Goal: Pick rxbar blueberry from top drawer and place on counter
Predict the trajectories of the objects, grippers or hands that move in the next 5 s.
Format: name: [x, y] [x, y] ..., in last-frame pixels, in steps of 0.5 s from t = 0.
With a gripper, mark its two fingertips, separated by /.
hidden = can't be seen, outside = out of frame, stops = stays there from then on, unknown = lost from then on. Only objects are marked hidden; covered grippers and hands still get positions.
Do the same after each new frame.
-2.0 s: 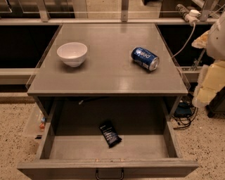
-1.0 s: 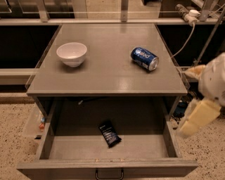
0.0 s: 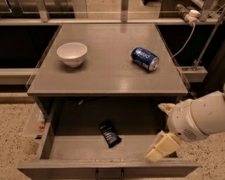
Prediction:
robot gripper with yellow fingers: [148, 159]/[159, 106] [136, 157]/[148, 108] [123, 147]/[136, 105] [123, 148]/[137, 106] [118, 147]/[134, 108] [112, 147]/[129, 111] [110, 147]/[127, 112] [105, 147]/[124, 113] [101, 148]/[121, 114] [97, 150]/[118, 115] [93, 154]/[114, 119]

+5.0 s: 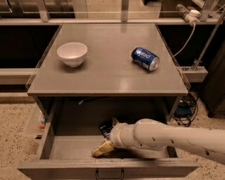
dark blue rxbar snack bar: [110, 134] [110, 134] [110, 134] [110, 133] [110, 133] [108, 134] [108, 134] [116, 125] [123, 118] [130, 115] [130, 112]
robot gripper with yellow fingers: [93, 154]/[114, 119] [92, 155]/[113, 119] [92, 154]/[112, 119] [91, 152]/[111, 119] [91, 152]/[111, 119] [95, 141]/[106, 124] [97, 137]/[104, 125] [104, 127]/[110, 114] [111, 122]/[116, 107] [115, 118]/[120, 102] [115, 116]/[120, 100]

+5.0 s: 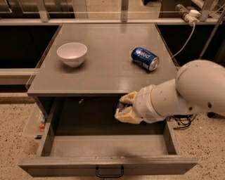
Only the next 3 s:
dark blue rxbar snack bar: [130, 112] [124, 90] [118, 67] [110, 72] [106, 74] [106, 75] [105, 77]
robot gripper with yellow fingers: [115, 116]/[120, 100] [110, 94]/[113, 79] [105, 72]/[107, 57] [98, 76]/[99, 63] [95, 77]/[95, 65] [95, 77]/[95, 65] [94, 78]/[95, 62]

